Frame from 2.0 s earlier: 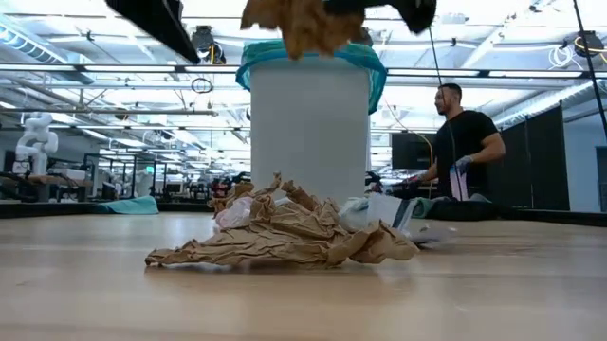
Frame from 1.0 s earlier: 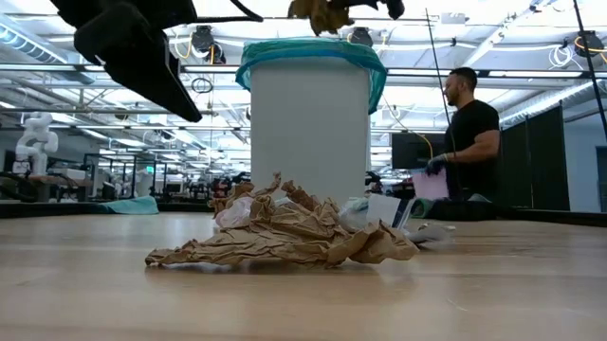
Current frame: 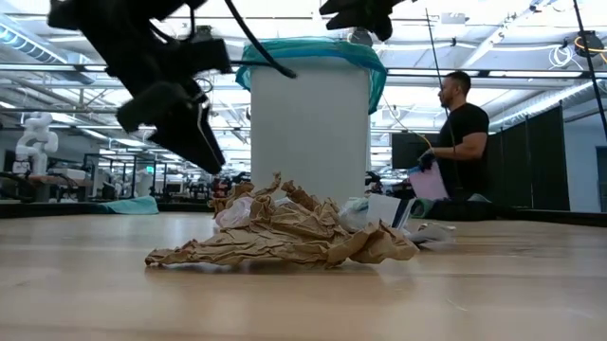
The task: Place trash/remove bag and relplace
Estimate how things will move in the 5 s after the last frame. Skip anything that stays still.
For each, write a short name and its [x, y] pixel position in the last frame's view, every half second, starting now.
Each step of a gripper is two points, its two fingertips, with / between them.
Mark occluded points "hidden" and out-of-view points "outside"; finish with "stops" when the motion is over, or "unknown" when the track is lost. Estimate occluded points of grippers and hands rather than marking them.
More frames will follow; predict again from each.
small brown paper wad: [243, 199] [242, 203] [242, 197] [267, 107] [286, 32] [291, 9] [290, 22] hidden hidden hidden hidden
blue and white wrapper: hidden hidden [370, 207] [370, 207] [370, 207] [370, 207] [368, 206] [363, 204] [354, 126] [337, 26] [326, 15]
robot's left gripper: [222, 165]/[219, 173] [241, 194]/[234, 201] [240, 207]/[240, 210] [258, 126]/[258, 126] outside outside [283, 12]/[284, 6] outside [216, 28]/[211, 16] [206, 86]/[201, 76] [218, 131]/[213, 126]
robot's right gripper: [320, 10]/[326, 25] outside/[334, 8] outside [373, 13]/[376, 28] [397, 61]/[399, 80] [388, 65]/[391, 85] [390, 181]/[398, 184] [372, 211]/[381, 211] [357, 145]/[357, 145] outside [337, 17]/[338, 18]

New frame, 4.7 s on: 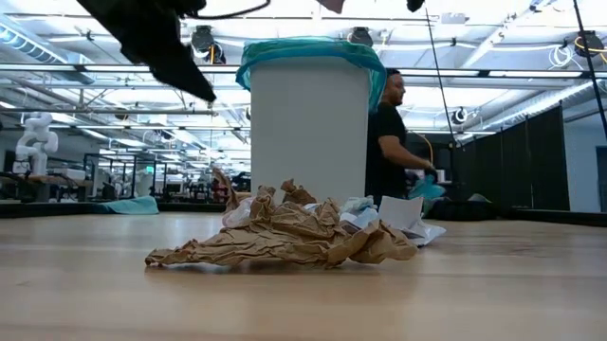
blue and white wrapper: [331, 0] [324, 23] hidden hidden hidden hidden hidden hidden hidden hidden hidden
twisted brown paper scrap: [247, 200] [247, 200] [249, 203] [256, 199] [279, 74] hidden [292, 18] [290, 34] hidden hidden hidden
robot's left gripper: [213, 101]/[208, 92] [215, 150]/[208, 146] [239, 192]/[234, 193] [239, 210]/[239, 210] [262, 76]/[262, 76] outside [282, 23]/[282, 23] [278, 38]/[279, 38] [276, 40]/[280, 37] [278, 16]/[277, 6] [253, 38]/[250, 31]
robot's right gripper: outside [331, 21]/[335, 25] [324, 16]/[334, 38] [329, 2]/[336, 23] [372, 3]/[378, 22] [398, 61]/[402, 85] [393, 105]/[399, 122] [372, 121]/[381, 136] [374, 124]/[382, 140] [370, 176]/[380, 185] [349, 214]/[363, 221]

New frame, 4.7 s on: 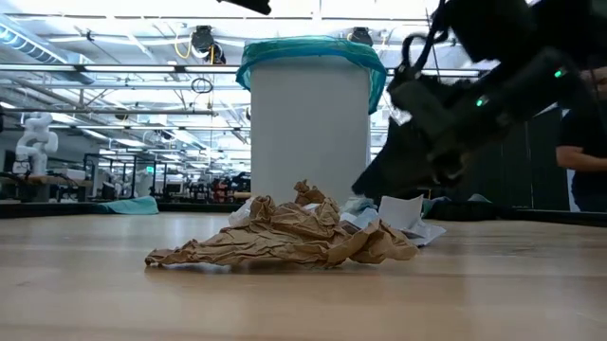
pale green tissue wad: [357, 210] [338, 201] [327, 118] [316, 36] hidden hidden hidden hidden hidden hidden hidden
pinkish white tissue wad: [249, 214] [249, 214] [249, 214] [249, 214] [249, 214] [249, 214] [249, 214] [253, 215] hidden [306, 3] [298, 15]
robot's left gripper: [267, 13]/[266, 4] [241, 60]/[240, 56] [201, 128]/[200, 131] [205, 137]/[204, 138] [211, 132]/[206, 128] [231, 145]/[218, 138] [249, 190]/[236, 189] [265, 213]/[253, 214] [264, 207]/[263, 207] [295, 9]/[295, 9] outside
robot's right gripper: [355, 193]/[368, 202] [349, 209]/[351, 210] [325, 78]/[325, 78] outside [324, 32]/[327, 34] [314, 11]/[322, 25] [332, 26]/[338, 38] [340, 39]/[345, 56] [374, 25]/[379, 43] [409, 58]/[415, 75] [406, 92]/[413, 108]

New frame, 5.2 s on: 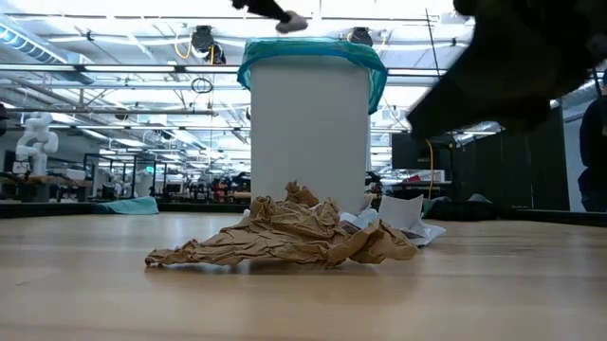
folded white paper: [408, 222] [408, 222] [416, 211] [400, 167] [369, 100] [337, 32] hidden hidden hidden hidden hidden
red and white wrapper: hidden hidden hidden hidden hidden hidden hidden hidden hidden [358, 180] [341, 114]
torn white wrapper: [358, 222] [358, 222] [358, 222] [358, 222] [358, 222] [358, 222] [358, 222] [358, 222] [369, 223] [386, 225] [393, 226]
robot's left gripper: [287, 19]/[287, 19] [287, 25]/[286, 19] [271, 19]/[264, 7] [231, 87]/[221, 80] [244, 106]/[234, 98] [268, 124]/[256, 119] [286, 163]/[275, 163] [316, 174]/[307, 179] [323, 224]/[316, 232] [332, 230]/[332, 230] [327, 39]/[327, 39]
robot's right gripper: [411, 124]/[415, 140] [391, 192]/[403, 198] [401, 223]/[402, 223] [375, 98]/[375, 98] outside [322, 10]/[322, 10] outside/[324, 8] outside/[341, 14] outside/[373, 2] outside/[430, 15] [459, 21]/[457, 51]

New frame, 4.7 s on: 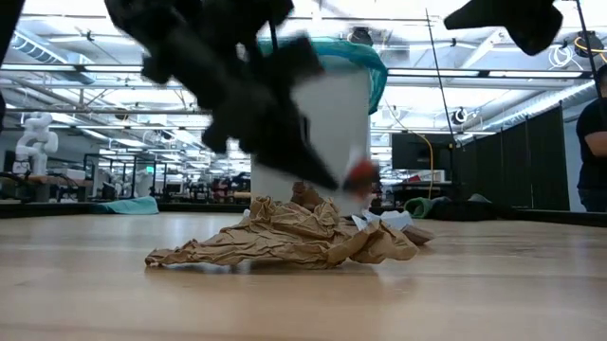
red and white wrapper: [358, 180] [329, 69] [312, 3] hidden hidden hidden hidden hidden hidden hidden hidden
torn white wrapper: [393, 226] [393, 226] [393, 226] [393, 226] [369, 147] [345, 67] [326, 3] [321, 32] hidden hidden hidden
white paper scrap: [261, 224] [261, 224] [261, 224] [261, 224] [261, 224] [261, 224] [261, 224] [261, 224] [261, 224] [273, 190] [294, 134]
robot's left gripper: [335, 186]/[334, 186] [312, 9]/[312, 9] [290, 21]/[290, 21] [283, 28]/[282, 20] [259, 18]/[254, 8] [220, 56]/[212, 49] [221, 104]/[210, 96] [238, 123]/[221, 109] [251, 164]/[235, 159] [250, 198]/[226, 197] [278, 245]/[262, 254]
robot's right gripper: outside/[448, 24] [461, 56]/[459, 84] [432, 127]/[430, 146] [402, 206]/[405, 213] [385, 229]/[390, 238] [356, 140]/[356, 140] outside [328, 6]/[328, 6] [318, 5]/[323, 17] outside/[332, 8] outside

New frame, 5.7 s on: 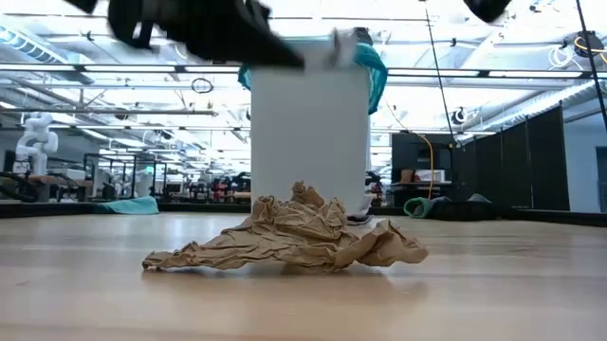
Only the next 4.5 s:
large wrinkled brown paper: [290, 240] [290, 240] [290, 240] [289, 223] [287, 196] [286, 180] hidden hidden [324, 35] hidden
robot's left gripper: [300, 63]/[300, 63] outside [287, 37]/[287, 37] [275, 29]/[273, 23] outside [204, 7]/outside [184, 45]/[173, 38] [218, 73]/[209, 66] [235, 108]/[226, 105] [280, 164]/[276, 168]
robot's right gripper: outside/[421, 1] [429, 36]/[424, 58] [420, 99]/[407, 129] [374, 120]/[358, 168] [294, 233]/[302, 246] [294, 60]/[294, 60] outside outside [312, 49]/[314, 50] [308, 6]/[316, 19]

